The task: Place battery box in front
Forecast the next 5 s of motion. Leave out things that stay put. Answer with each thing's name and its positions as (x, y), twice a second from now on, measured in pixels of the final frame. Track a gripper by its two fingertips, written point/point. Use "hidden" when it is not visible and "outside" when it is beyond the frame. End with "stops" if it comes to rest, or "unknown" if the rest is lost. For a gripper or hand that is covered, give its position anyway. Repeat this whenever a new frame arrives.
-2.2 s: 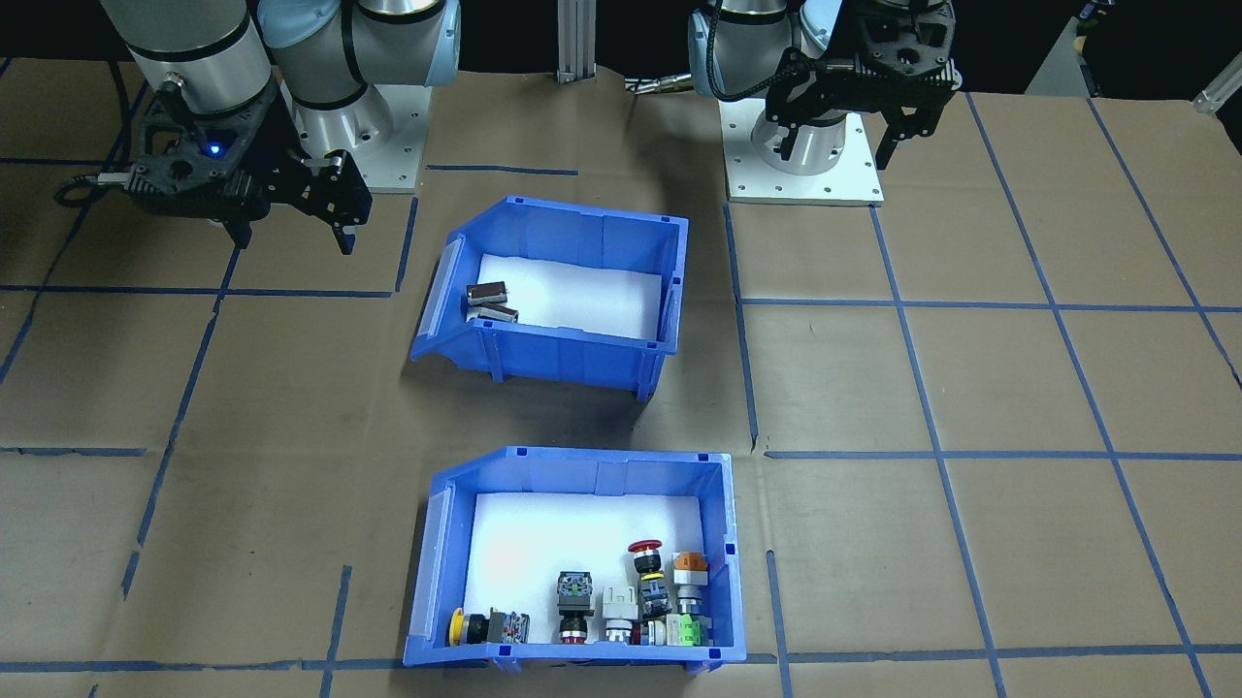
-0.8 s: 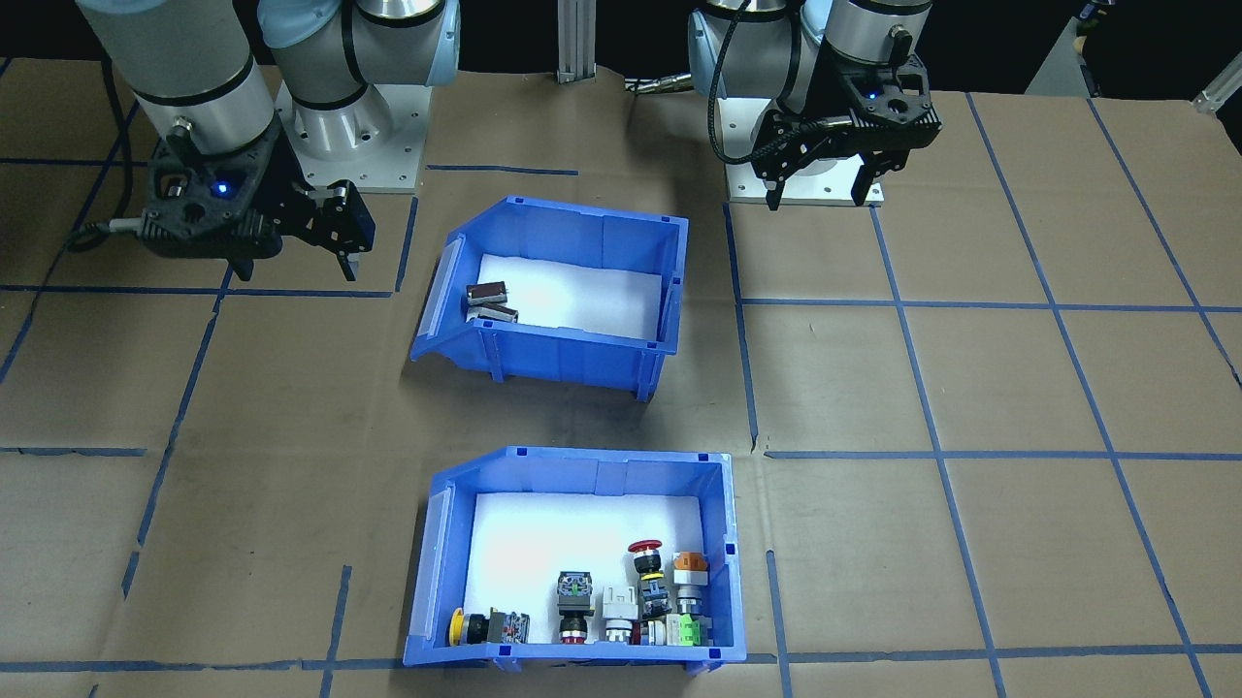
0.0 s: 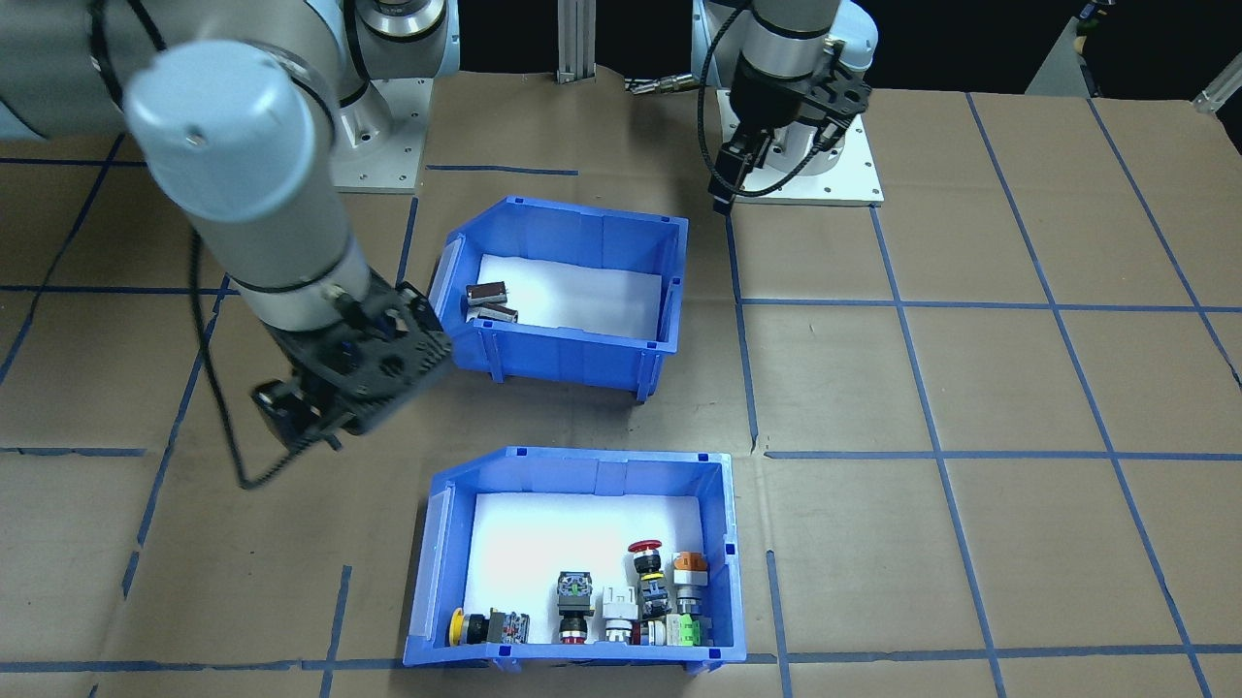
blue bin with batteries: (555, 297) (555, 297) (555, 297) (555, 297) (555, 297) (555, 297) (551, 297) (544, 297) (605, 338) (632, 380) (606, 448)
blue bin with push buttons: (576, 558) (576, 558) (576, 558) (576, 558) (577, 556) (578, 554) (543, 565) (482, 588) (306, 641) (189, 618) (165, 534)
left gripper: (334, 448)/(373, 419) (432, 464)/(462, 434) (531, 480)/(550, 450) (629, 496)/(638, 465) (623, 492)/(630, 469) (618, 488)/(622, 473) (575, 499)/(579, 488) (504, 522)/(507, 510) (311, 577)/(318, 563) (160, 557)/(170, 543) (124, 470)/(132, 458)
right gripper: (722, 213)/(767, 186) (687, 204)/(721, 179) (652, 195)/(676, 172) (617, 186)/(631, 165) (608, 199)/(618, 181) (598, 212)/(605, 197) (592, 222)/(598, 210) (590, 230)/(594, 220) (635, 277)/(640, 268) (657, 317)/(663, 305) (638, 381)/(644, 368)

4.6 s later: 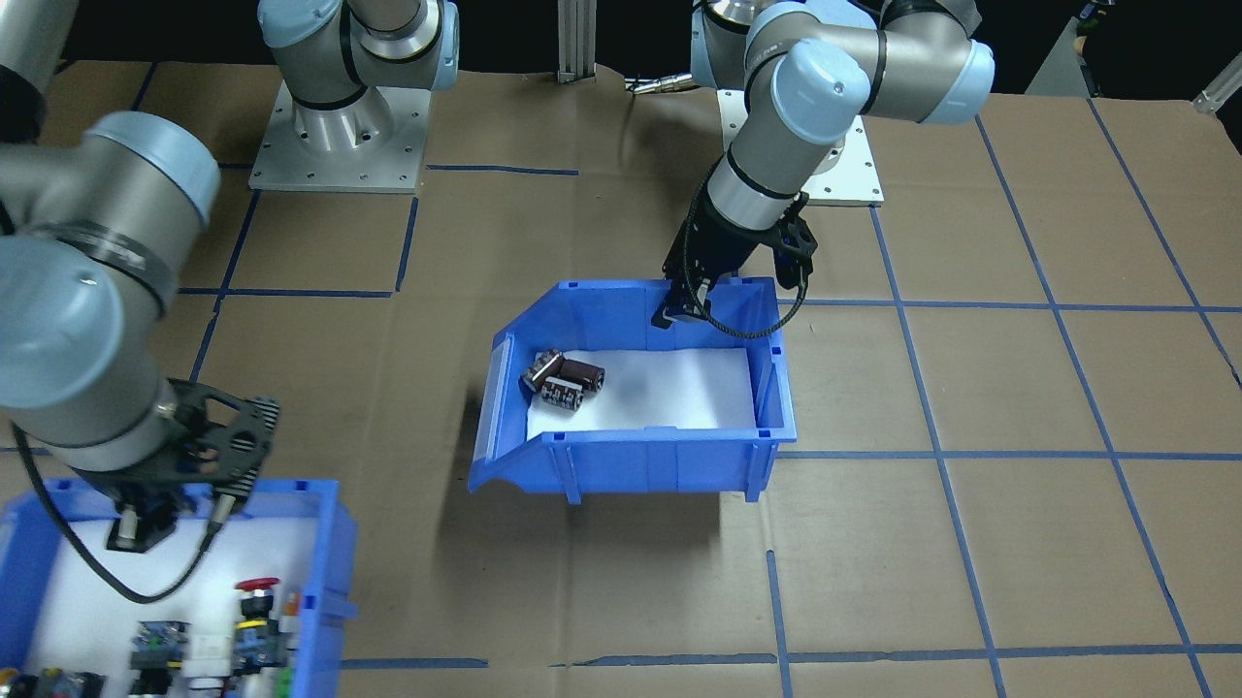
blue bin with batteries: (637, 390) (597, 466) (561, 536) (557, 544) (554, 553) stops
blue bin with push buttons: (163, 609) (165, 510) (168, 420) (174, 413) (181, 406) (192, 395) (248, 354) (318, 333) (392, 319) (467, 306) (494, 302)
left gripper: (126, 549)/(136, 535) (123, 445)/(131, 433) (122, 350)/(128, 341) (137, 343)/(143, 333) (153, 336)/(159, 326) (173, 325)/(179, 316) (230, 284)/(234, 274) (308, 265)/(312, 255) (393, 253)/(396, 244) (478, 241)/(480, 233) (508, 242)/(510, 233)
right gripper: (662, 326)/(668, 314) (630, 398)/(637, 385) (601, 465)/(608, 449) (595, 478)/(598, 446) (589, 492)/(588, 443) (589, 500)/(583, 437) (633, 465)/(632, 405) (670, 387)/(694, 346) (703, 296)/(761, 277) (737, 204)/(828, 209) (758, 183)/(855, 193)

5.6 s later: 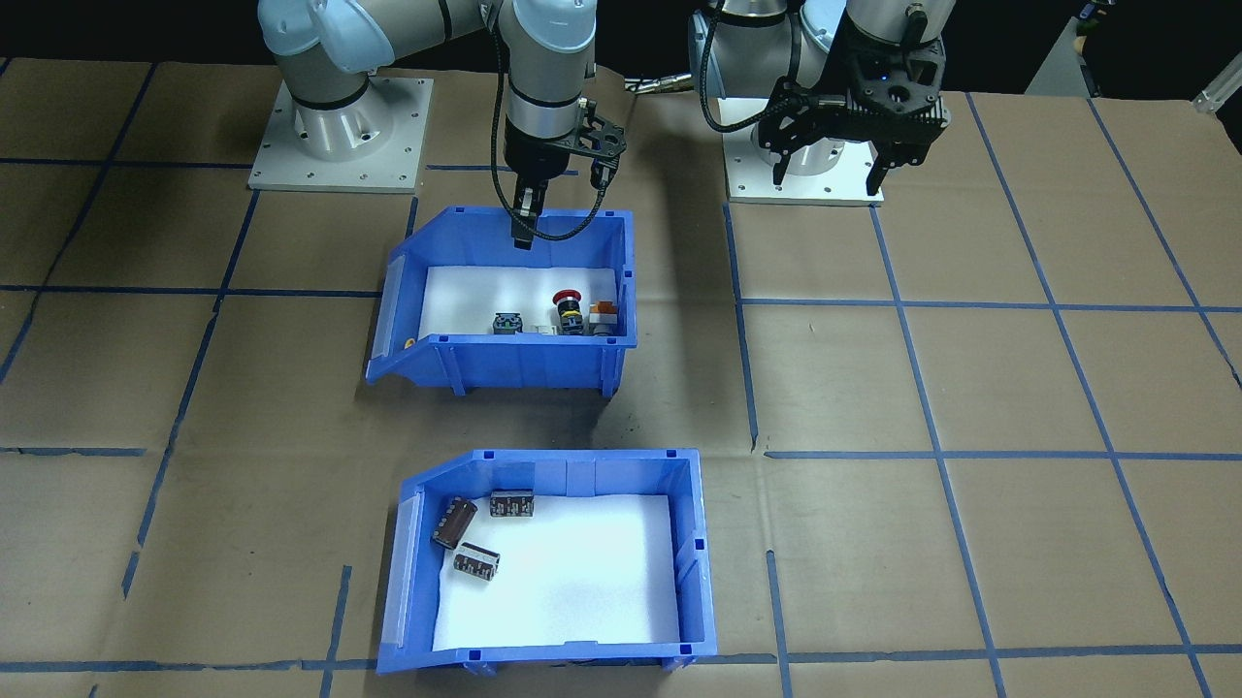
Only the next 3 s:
left gripper: (522, 246)/(524, 237) (456, 259)/(490, 242) (390, 271)/(455, 248) (324, 283)/(421, 254) (289, 274)/(390, 260) (254, 266)/(359, 265) (229, 260)/(338, 269)

